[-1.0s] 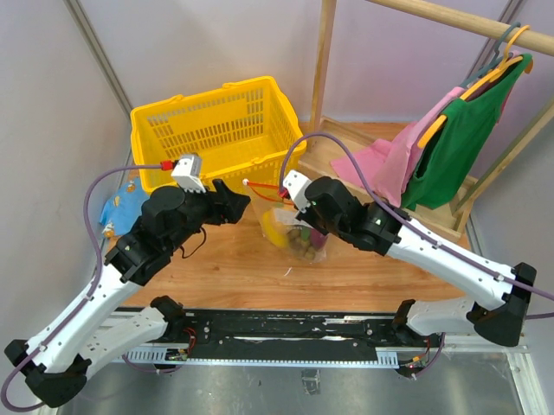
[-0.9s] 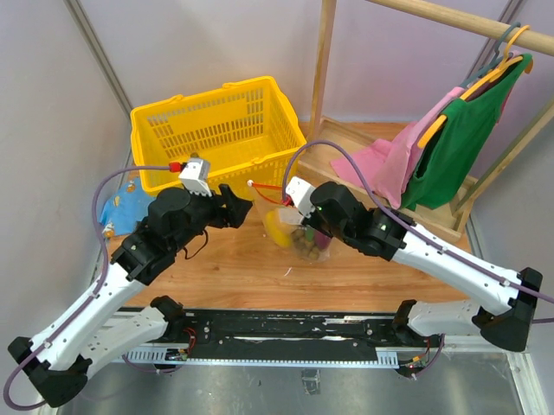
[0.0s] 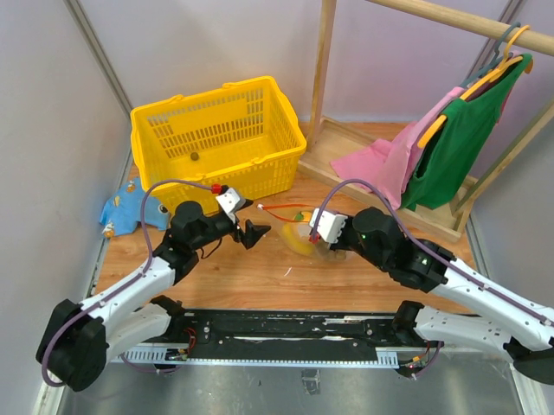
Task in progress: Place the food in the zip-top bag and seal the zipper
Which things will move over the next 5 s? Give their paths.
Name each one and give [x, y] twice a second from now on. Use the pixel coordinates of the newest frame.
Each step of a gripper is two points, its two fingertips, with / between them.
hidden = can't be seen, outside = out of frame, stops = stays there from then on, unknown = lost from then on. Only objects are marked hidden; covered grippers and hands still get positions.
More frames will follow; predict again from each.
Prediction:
clear zip-top bag of fruit: [306, 233] [306, 234] [304, 236] [288, 235] [281, 237] [280, 240] [280, 241] [280, 240] [279, 239] [275, 239] [271, 236]
robot's left gripper: [253, 203]/[270, 227] [267, 212]/[274, 230] [268, 219]/[268, 219] [257, 219]/[257, 219] [252, 220]/[252, 220] [252, 222]/[252, 223] [252, 223]/[252, 223] [251, 224]/[251, 224] [249, 214]/[249, 214] [244, 211]/[244, 211] [235, 208]/[235, 208]
robot's right gripper: [338, 218]/[338, 217] [336, 218]/[336, 218] [339, 217]/[339, 216] [318, 218]/[323, 205] [271, 223]/[274, 203] [245, 217]/[246, 204] [243, 218]/[243, 209] [243, 215]/[243, 214] [264, 211]/[264, 209] [288, 215]/[288, 213] [316, 212]/[316, 211]

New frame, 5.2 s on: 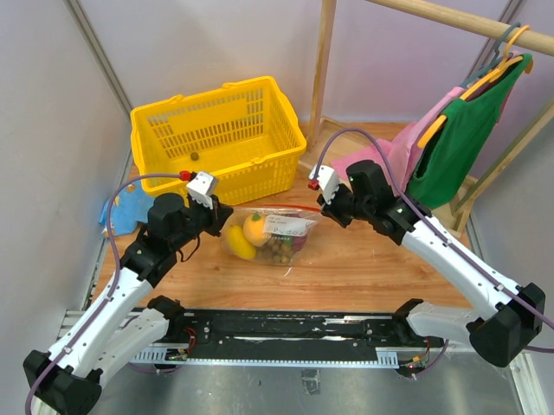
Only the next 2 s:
robot's left gripper: [231, 208]/[232, 208] [231, 212]/[233, 212] [212, 202]/[240, 205] [190, 191]/[221, 190] [168, 184]/[200, 179]
robot's right gripper: [324, 211]/[325, 210] [322, 206]/[326, 200] [329, 192]/[357, 173] [352, 177]/[388, 165] [363, 175]/[400, 165]

